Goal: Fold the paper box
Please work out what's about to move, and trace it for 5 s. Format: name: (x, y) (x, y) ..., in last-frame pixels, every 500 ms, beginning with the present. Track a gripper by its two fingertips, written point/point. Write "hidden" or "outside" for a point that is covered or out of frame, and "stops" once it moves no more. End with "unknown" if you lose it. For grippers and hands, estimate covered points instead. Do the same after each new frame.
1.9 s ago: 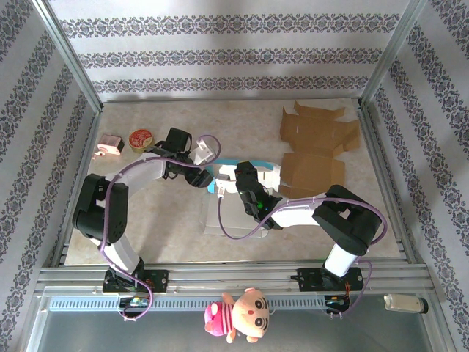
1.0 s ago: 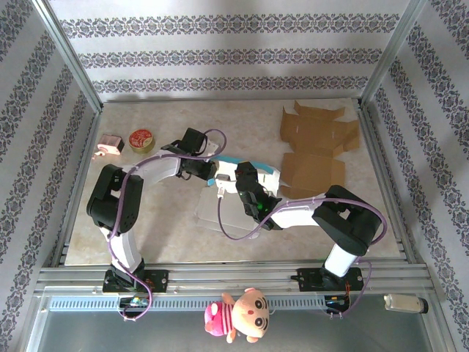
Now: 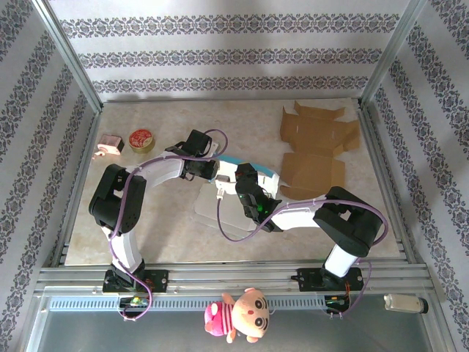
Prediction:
blue and white paper box: (233, 197) (233, 197) (232, 196) (231, 195) (231, 194) (230, 189) (228, 185) (222, 184) (219, 185) stops
robot's left gripper: (209, 170)/(213, 172) (210, 171)/(211, 171) (205, 170)/(212, 172) (197, 160)/(217, 164) (191, 153)/(211, 144) (189, 154)/(210, 145) (175, 153)/(197, 144) (179, 166)/(192, 152) (179, 169)/(191, 153) (181, 172)/(188, 161) (184, 170)/(189, 161)
robot's right gripper: (243, 165)/(243, 164) (238, 174)/(241, 154) (249, 166)/(274, 147) (271, 172)/(297, 168) (269, 185)/(286, 185) (267, 177)/(269, 176) (263, 156)/(264, 156) (251, 156)/(252, 156) (250, 159)/(251, 159) (250, 160)/(252, 159) (250, 155)/(269, 148)

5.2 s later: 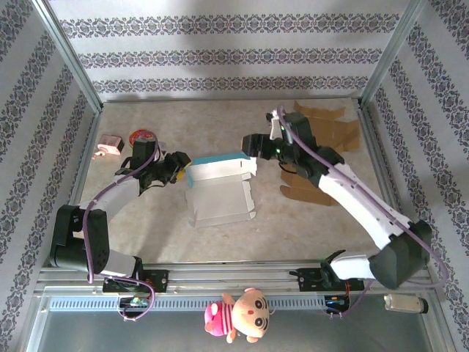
robot's right gripper: (245, 143)/(261, 143) (242, 158)/(257, 163) (238, 156)/(248, 160) (236, 156)/(241, 158) (243, 162)/(257, 168) (241, 186)/(252, 188) (246, 176)/(258, 179) (242, 175)/(257, 180) (245, 175)/(262, 181) (247, 175)/(256, 178) (237, 177)/(244, 178)

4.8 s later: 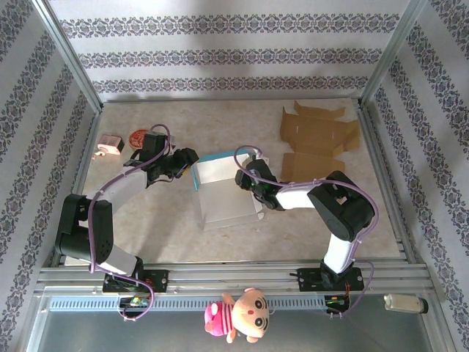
robot's left gripper: (191, 166)/(199, 160) (191, 166)/(199, 160) (192, 167)/(200, 160) (193, 167)/(200, 161) (192, 167)/(200, 161) (193, 168)/(201, 161) (183, 170)/(199, 160) (198, 149)/(217, 151) (204, 165)/(218, 168) (208, 168)/(221, 172) (211, 170)/(223, 174)
robot's right gripper: (239, 174)/(246, 176) (234, 178)/(243, 179) (256, 164)/(280, 165) (258, 169)/(266, 169) (245, 174)/(248, 174) (244, 178)/(248, 178) (251, 190)/(255, 190) (251, 191)/(252, 191) (247, 191)/(248, 191) (244, 191)/(259, 187) (274, 166)/(290, 158)

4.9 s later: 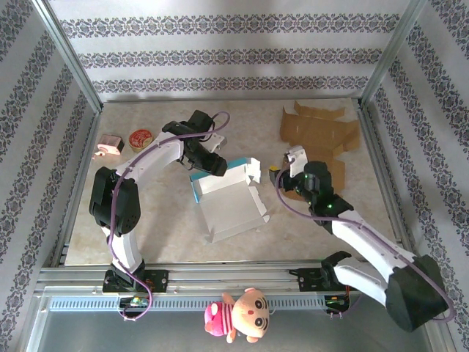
blue and white paper box: (228, 198) (228, 198) (228, 198) (225, 202) (217, 210) (221, 209) (224, 209) (223, 209) (218, 208) (215, 208) (214, 209)
robot's left gripper: (211, 169)/(222, 174) (212, 170)/(224, 175) (211, 170)/(222, 175) (211, 170)/(221, 176) (210, 172)/(221, 177) (207, 177)/(220, 183) (204, 183)/(213, 188) (205, 185)/(209, 188) stops
robot's right gripper: (271, 167)/(289, 160) (273, 160)/(280, 149) (251, 172)/(252, 162) (248, 178)/(248, 165) (247, 184)/(250, 173) (245, 185)/(248, 175) (248, 176)/(256, 170) (250, 173)/(261, 169) (237, 168)/(243, 160) (244, 162)/(250, 156) (231, 172)/(235, 166)

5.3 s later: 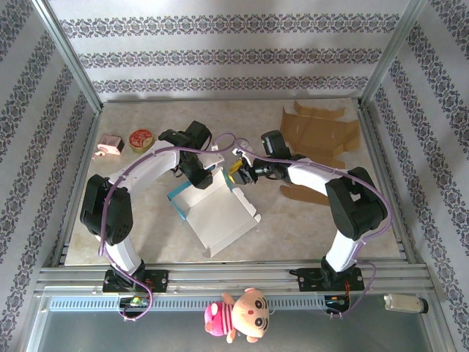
blue and white paper box: (214, 210) (213, 210) (212, 210) (211, 210) (209, 210) (207, 210) (206, 210) (208, 209) (211, 206) (211, 205) (234, 173)
robot's left gripper: (204, 181)/(207, 185) (204, 181)/(207, 185) (203, 182)/(206, 186) (202, 184)/(205, 187) (198, 181)/(202, 185) (193, 168)/(207, 178) (178, 174)/(193, 175) (188, 180)/(195, 179) (189, 178)/(196, 177) (189, 176)/(196, 175) (159, 154)/(173, 151)
robot's right gripper: (228, 176)/(231, 171) (222, 180)/(224, 175) (219, 179)/(222, 175) (217, 180)/(220, 176) (214, 176)/(216, 174) (209, 171)/(209, 170) (210, 176)/(211, 175) (208, 178)/(211, 175) (208, 173)/(209, 173) (207, 171)/(207, 171) (234, 140)/(234, 140)

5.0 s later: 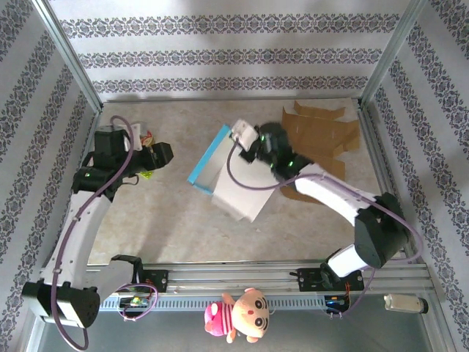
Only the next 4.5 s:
blue and white paper box: (234, 173) (257, 187) (245, 190) (233, 194) (230, 194) (230, 194) (230, 194) (230, 194) (229, 193) (227, 186)
robot's left gripper: (158, 154)/(173, 151) (164, 171)/(175, 164) (158, 164)/(167, 155) (147, 168)/(160, 160) (145, 164)/(160, 160) (186, 161)/(198, 172) (189, 165)/(199, 178) (185, 164)/(196, 177) (187, 154)/(199, 166) (192, 160)/(201, 169)
robot's right gripper: (235, 138)/(235, 138) (227, 176)/(227, 176) (214, 199)/(214, 199) (204, 204)/(197, 202) (202, 189)/(195, 179) (261, 154)/(280, 147) (253, 177)/(264, 173) (258, 179)/(265, 176) (260, 176)/(261, 176) (257, 168)/(258, 167)

